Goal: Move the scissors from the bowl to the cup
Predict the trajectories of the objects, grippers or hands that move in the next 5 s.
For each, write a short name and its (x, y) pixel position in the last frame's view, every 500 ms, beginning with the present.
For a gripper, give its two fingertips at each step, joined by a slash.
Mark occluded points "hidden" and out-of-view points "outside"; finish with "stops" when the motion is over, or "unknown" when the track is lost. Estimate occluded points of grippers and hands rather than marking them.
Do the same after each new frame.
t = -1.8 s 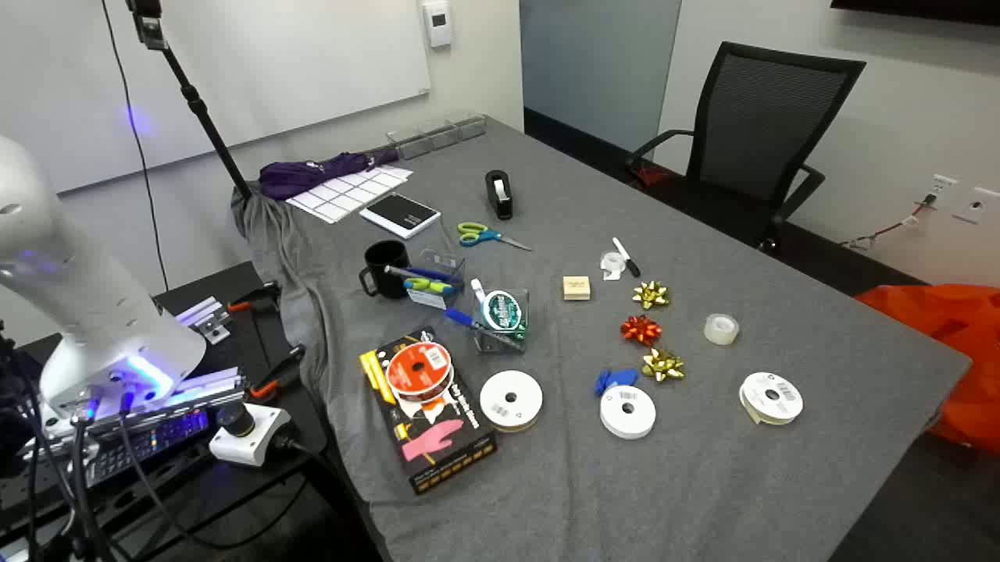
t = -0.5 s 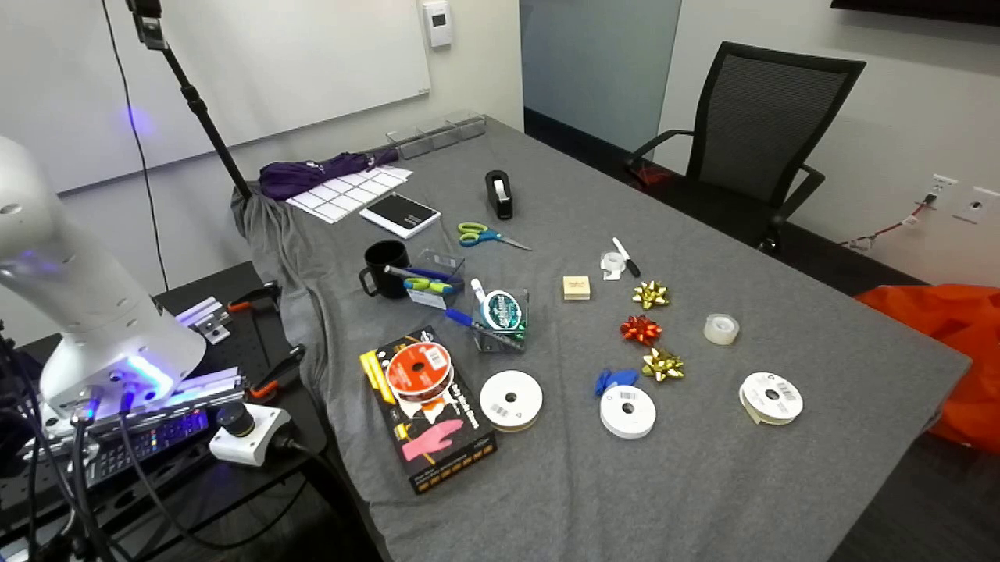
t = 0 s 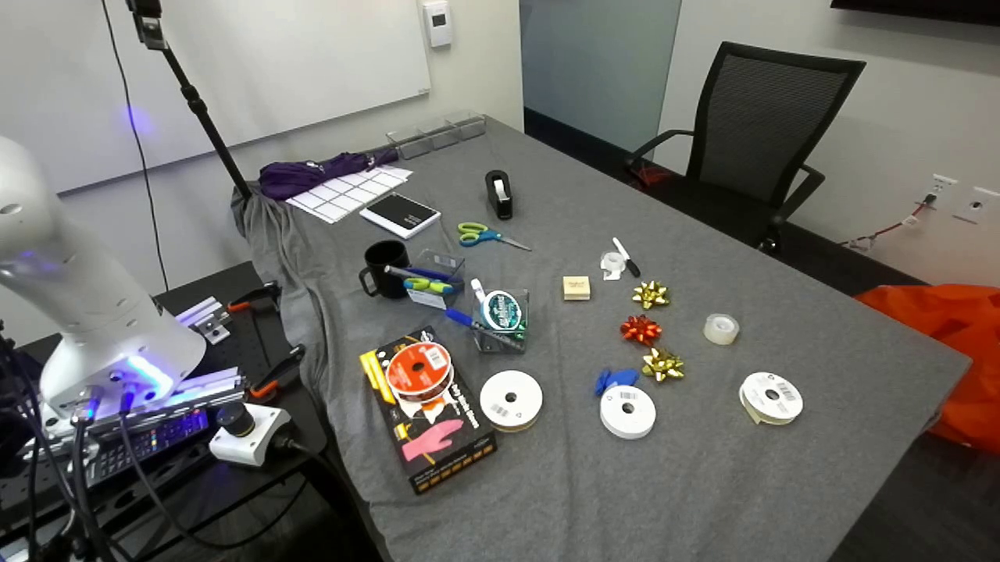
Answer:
gripper: (157, 47)/(148, 41) (157, 47)/(148, 41) (197, 44)/(191, 31) (279, 74)/(282, 49) (324, 115)/(330, 84) (328, 122)/(336, 91) (350, 150)/(355, 114) (378, 213)/(379, 170) (400, 259)/(402, 213) (395, 262)/(398, 218) (394, 284)/(398, 239)

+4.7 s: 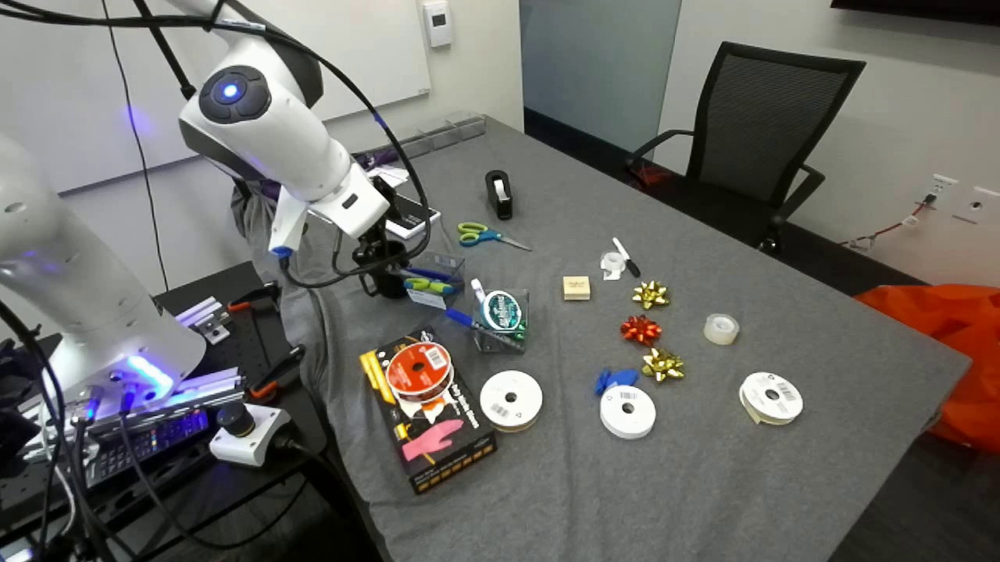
green and blue scissors: (425, 281) (425, 281) (425, 281) (425, 281) (425, 281) (425, 281) (430, 283) (441, 281) (449, 278) (452, 278) (456, 258)
gripper: (395, 269)/(398, 224) (396, 288)/(399, 242) (404, 287)/(404, 241) (404, 282)/(404, 235) (405, 288)/(404, 239) (412, 296)/(412, 248) (425, 306)/(424, 261) (440, 303)/(439, 277) (447, 284)/(447, 277) (447, 284)/(447, 277) (452, 267)/(452, 260)

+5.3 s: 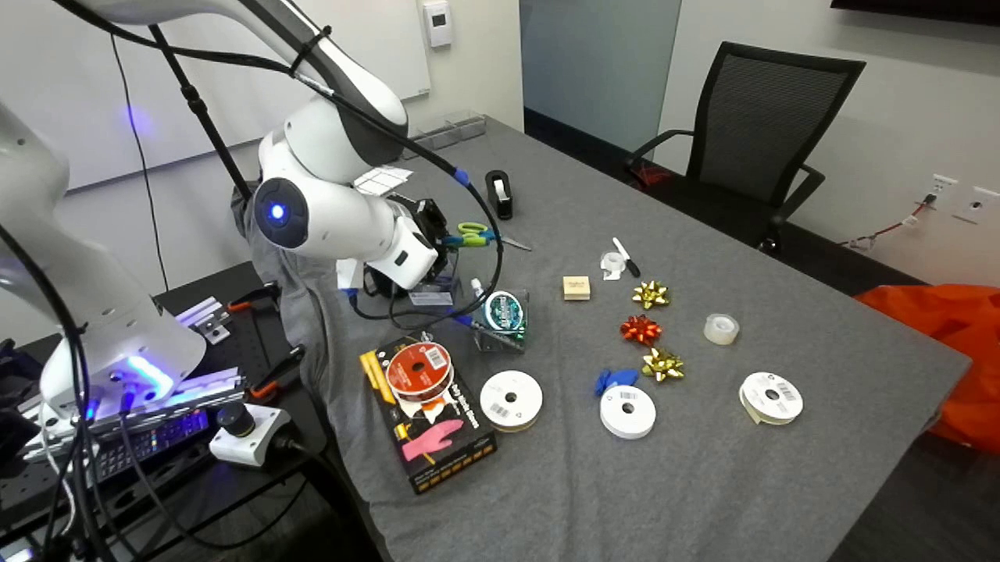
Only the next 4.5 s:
green and blue scissors: (453, 242) (440, 230) (409, 210) (397, 205) (394, 219) (392, 236) (390, 244) (397, 246) (407, 250) (408, 251)
gripper: (451, 250)/(450, 243) (429, 240)/(429, 233) (403, 220)/(403, 213) (390, 221)/(391, 213) (394, 235)/(394, 228) (388, 254)/(389, 247) (380, 256)/(381, 250) (378, 259)/(381, 243) (376, 267)/(383, 229) (384, 270)/(386, 227)

